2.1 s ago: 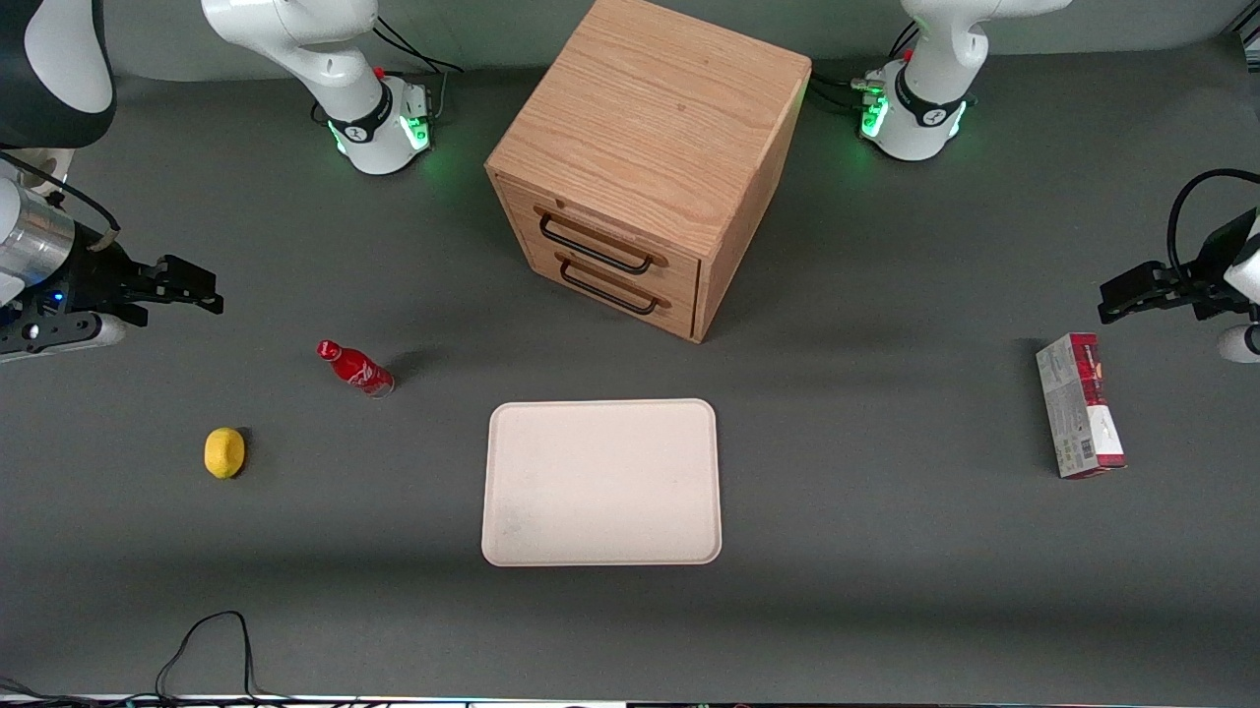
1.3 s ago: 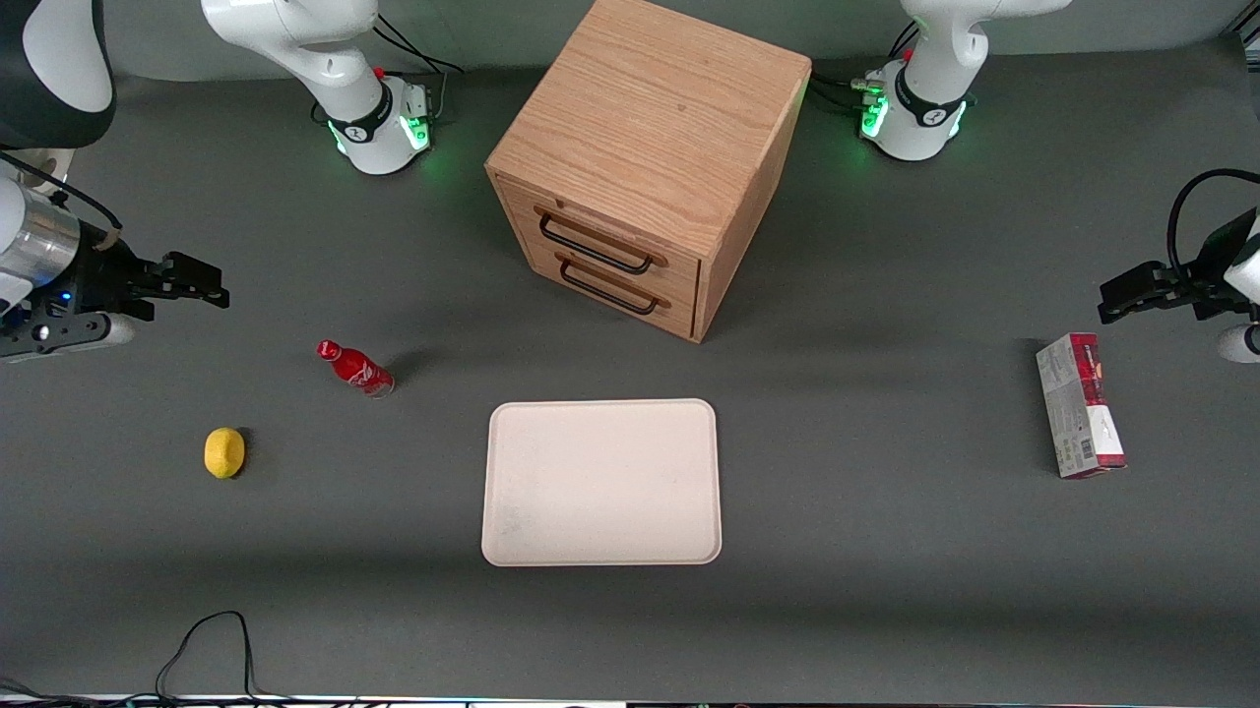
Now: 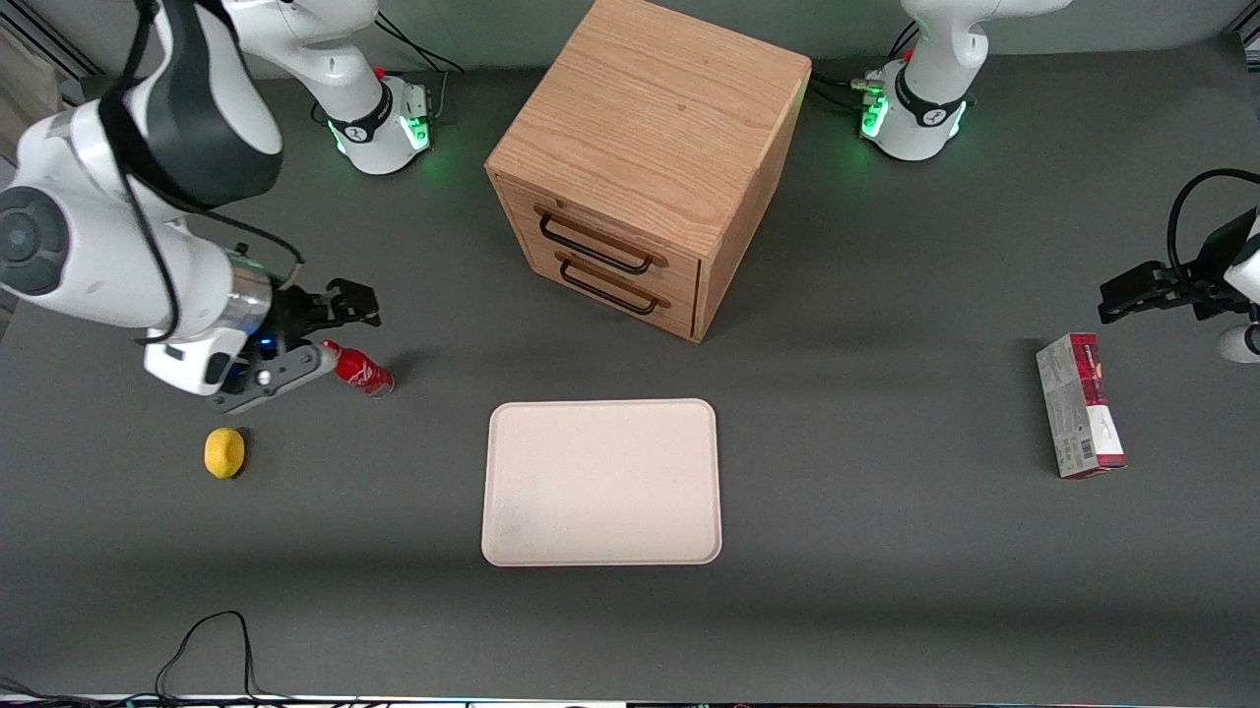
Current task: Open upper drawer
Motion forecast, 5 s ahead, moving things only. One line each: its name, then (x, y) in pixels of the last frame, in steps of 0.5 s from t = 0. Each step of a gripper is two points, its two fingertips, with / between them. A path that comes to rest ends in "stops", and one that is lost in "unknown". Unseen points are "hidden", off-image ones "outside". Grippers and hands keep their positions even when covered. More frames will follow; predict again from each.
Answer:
gripper: (318, 349)/(379, 319) (378, 352)/(431, 310) (445, 347)/(491, 297) (498, 335)/(536, 281) (523, 329)/(559, 273) (546, 317)/(578, 261) (553, 304)/(583, 250) (554, 296)/(583, 242) (562, 296)/(590, 243) (567, 301)/(594, 248) (564, 306)/(592, 253)

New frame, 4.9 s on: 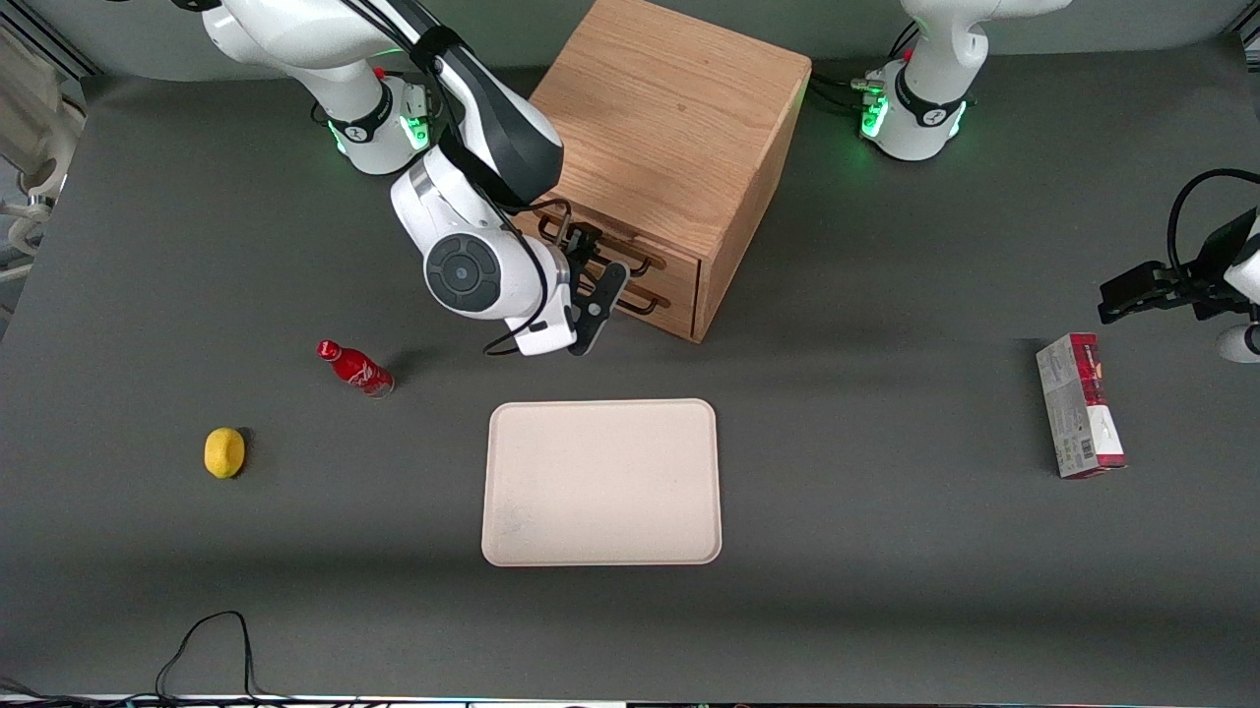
upper wooden drawer: (644, 163) (634, 181) (628, 194) (622, 204) (617, 214) (609, 229) (601, 245) (594, 257) (587, 269) (579, 281) (574, 290)
gripper: (565, 304)/(593, 251) (556, 325)/(586, 273) (548, 340)/(579, 289) (539, 354)/(570, 301) (540, 362)/(571, 310) (528, 378)/(560, 327) (520, 397)/(553, 345) (510, 416)/(543, 364) (504, 424)/(537, 372) (488, 436)/(522, 385) (479, 441)/(513, 390)

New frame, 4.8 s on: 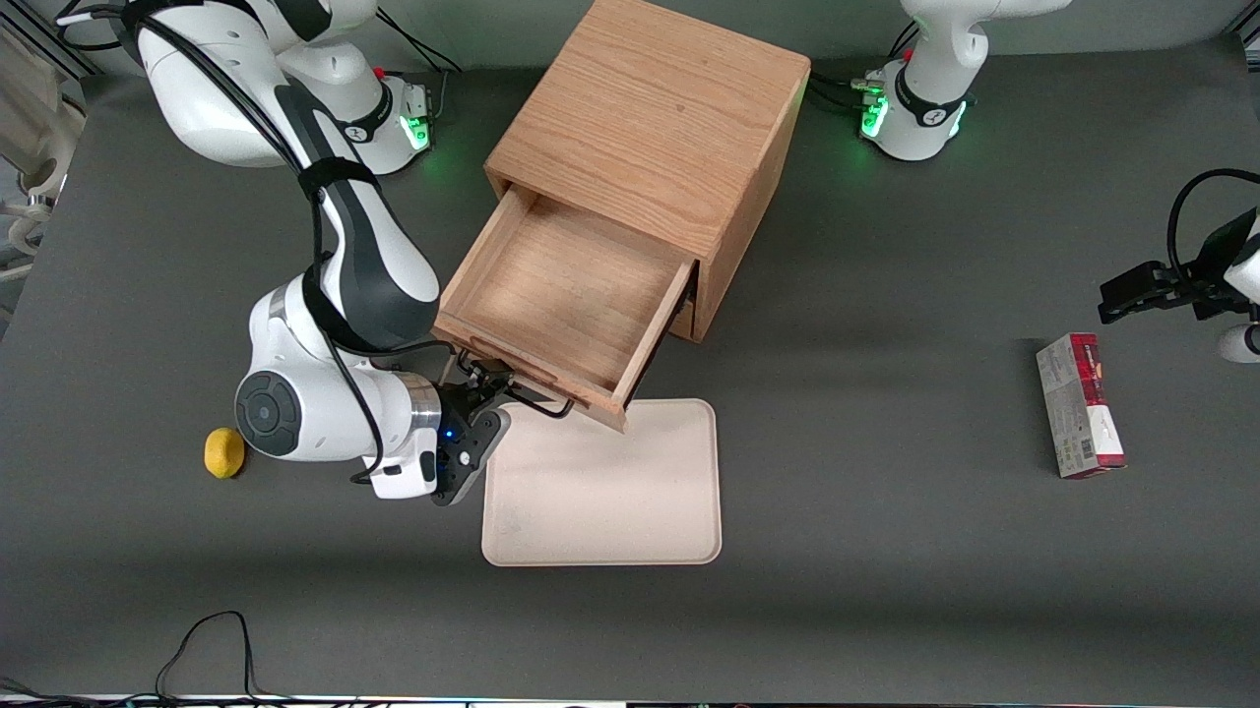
upper wooden drawer: (575, 289) (573, 292) (571, 297) (568, 303) stops
gripper: (480, 440)/(514, 389) (479, 443)/(513, 392) (478, 453)/(513, 401) (473, 460)/(509, 409) (481, 454)/(515, 404) (471, 457)/(505, 408) (448, 472)/(483, 423) (384, 462)/(423, 416) (245, 398)/(295, 358) (163, 333)/(223, 305) (153, 317)/(215, 301)

